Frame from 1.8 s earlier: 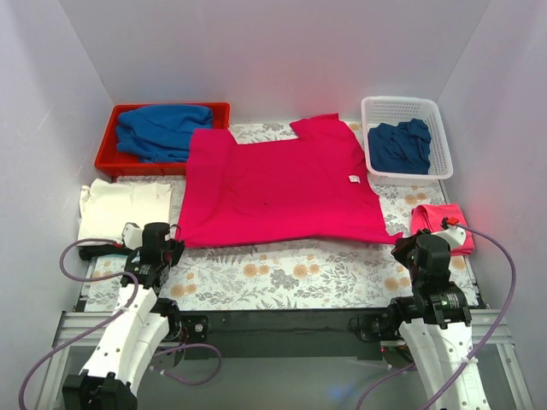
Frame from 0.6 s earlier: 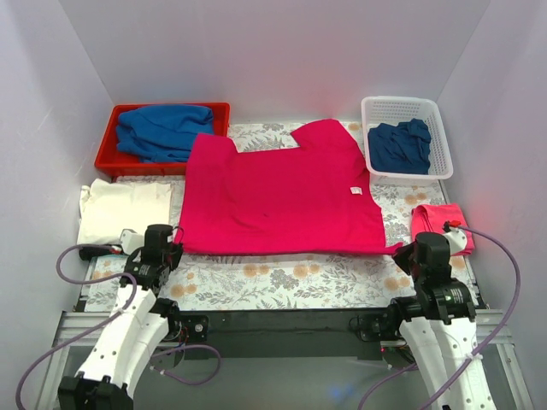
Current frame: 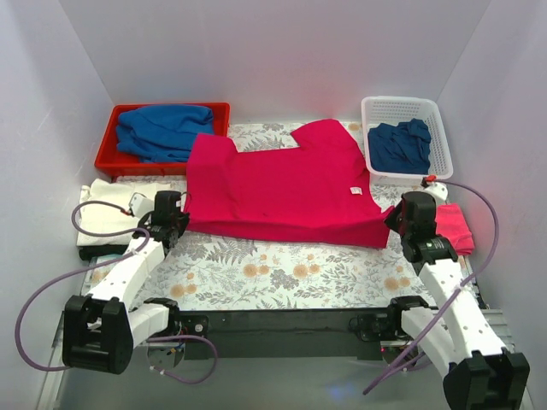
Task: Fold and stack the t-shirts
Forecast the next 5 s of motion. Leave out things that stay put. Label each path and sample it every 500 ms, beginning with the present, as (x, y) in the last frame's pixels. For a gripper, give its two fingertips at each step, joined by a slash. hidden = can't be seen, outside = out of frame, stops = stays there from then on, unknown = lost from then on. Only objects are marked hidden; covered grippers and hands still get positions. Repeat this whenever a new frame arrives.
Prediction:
crimson t-shirt: (285, 188) (285, 185) (285, 183) (284, 182) (284, 182) (284, 181) (284, 181) (285, 186) (287, 197) (289, 206) (289, 208)
robot's left gripper: (181, 220)/(182, 218) (186, 208)/(187, 206) (187, 205)/(187, 204) (187, 203)/(187, 201) (185, 188)/(186, 187) (180, 203)/(191, 185) (186, 203)/(199, 185) (194, 206)/(207, 190) (187, 233)/(198, 214) (183, 252)/(191, 231) (183, 247)/(194, 227)
robot's right gripper: (392, 212)/(392, 212) (386, 188)/(386, 188) (377, 184)/(377, 184) (373, 178)/(373, 178) (375, 170)/(375, 170) (366, 170)/(382, 175) (352, 197)/(366, 200) (343, 211)/(355, 214) (352, 225)/(364, 229) (360, 238)/(372, 243) (362, 243)/(374, 248)

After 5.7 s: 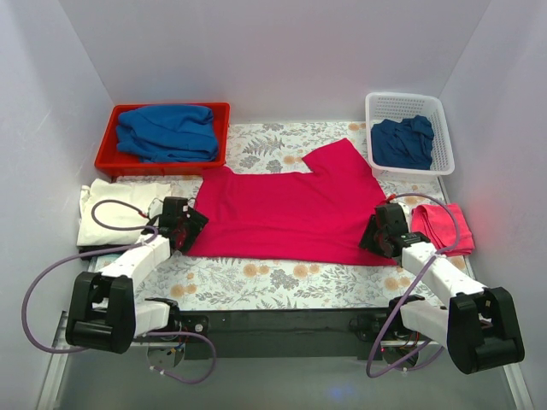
robot's left gripper: (192, 241)/(205, 222) (185, 260)/(197, 239) (182, 262)/(194, 242) (197, 232)/(213, 215) (220, 225)/(236, 213) (228, 225)/(243, 214) (226, 225)/(242, 212) (218, 228)/(233, 214) stops
robot's right gripper: (362, 244)/(375, 248) (363, 247)/(376, 252) (368, 245)/(380, 250) (365, 208)/(379, 211) (370, 214)/(385, 217) (375, 220)/(388, 223) (372, 224)/(383, 226) (385, 224)/(386, 225) (385, 213)/(395, 216) (378, 213)/(388, 215) (377, 211)/(383, 212)

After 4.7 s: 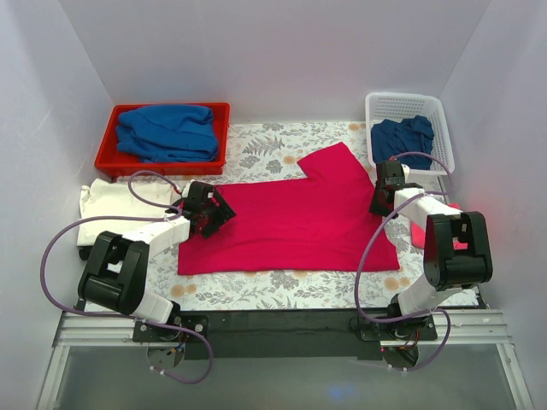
robot's left gripper: (218, 228)/(234, 215) (218, 228)/(234, 215) (218, 228)/(234, 215) (218, 228)/(234, 215) (218, 228)/(234, 215) (229, 218)/(246, 206) (284, 205)/(301, 198) (326, 216)/(343, 218) (348, 239)/(360, 243) (350, 243)/(355, 245) (351, 243)/(352, 243)
robot's right gripper: (377, 212)/(385, 214) (375, 209)/(385, 212) (374, 207)/(381, 209) (376, 210)/(376, 210) (383, 221)/(383, 221) (388, 244)/(388, 244) (389, 270)/(389, 270) stops

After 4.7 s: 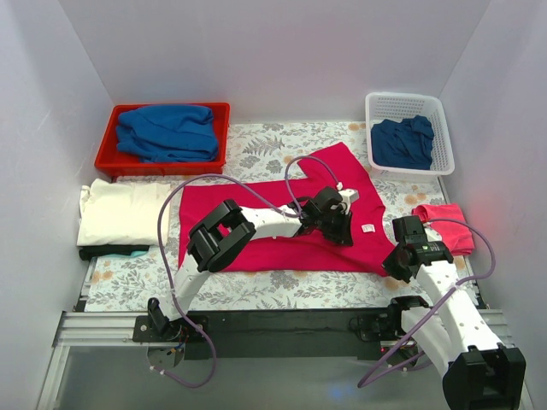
robot's left gripper: (352, 245)/(353, 245) (352, 239)/(353, 239) (349, 227)/(350, 227) (338, 221)/(339, 221) (332, 215)/(333, 215) (330, 213)/(331, 213) (330, 215)/(332, 216) (313, 215)/(330, 215) (317, 218)/(331, 219) (324, 219)/(333, 220) (327, 217)/(335, 218)
robot's right gripper: (389, 272)/(389, 272) (389, 270)/(389, 270) (394, 259)/(394, 259) (394, 230)/(394, 230) (388, 225)/(388, 225) (387, 217)/(387, 217) (387, 211)/(387, 211) (381, 224)/(388, 226) stops

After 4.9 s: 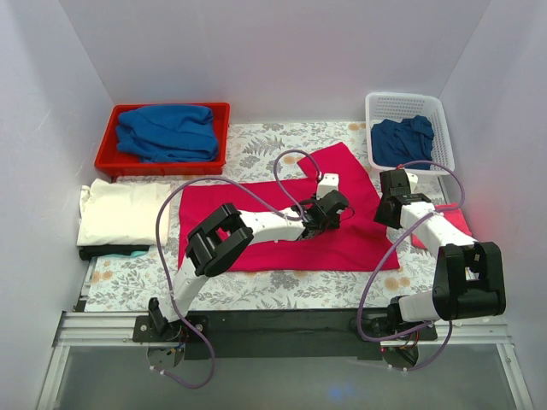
robot's left gripper: (327, 216)/(335, 217) (327, 215)/(335, 216) (329, 215)/(330, 215) (326, 213)/(328, 213) (325, 212)/(330, 212) (325, 213)/(327, 213) (325, 213)/(331, 213) (324, 215)/(330, 216) (325, 217)/(326, 217) (326, 203)/(328, 203) (317, 203)/(318, 203)

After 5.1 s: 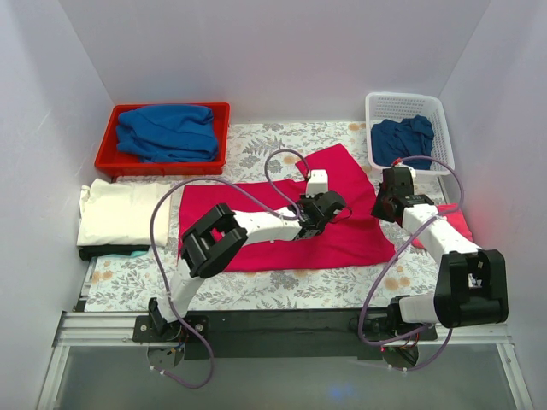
robot's left gripper: (316, 209)/(318, 209) (314, 214)/(326, 213) (304, 218)/(321, 217) (303, 217)/(327, 219) (278, 197)/(306, 196) (255, 223)/(282, 221) (234, 246)/(261, 240) (222, 260)/(247, 250) (212, 265)/(235, 249) (203, 272)/(227, 256) (212, 243)/(238, 230)
robot's right gripper: (376, 213)/(381, 214) (367, 212)/(373, 213) (364, 208)/(370, 209) (367, 214)/(372, 215) (377, 211)/(381, 212) (388, 208)/(392, 209) (374, 222)/(381, 223) (364, 237)/(370, 238) (362, 251)/(368, 253) (369, 258)/(374, 260) (365, 214)/(375, 216)

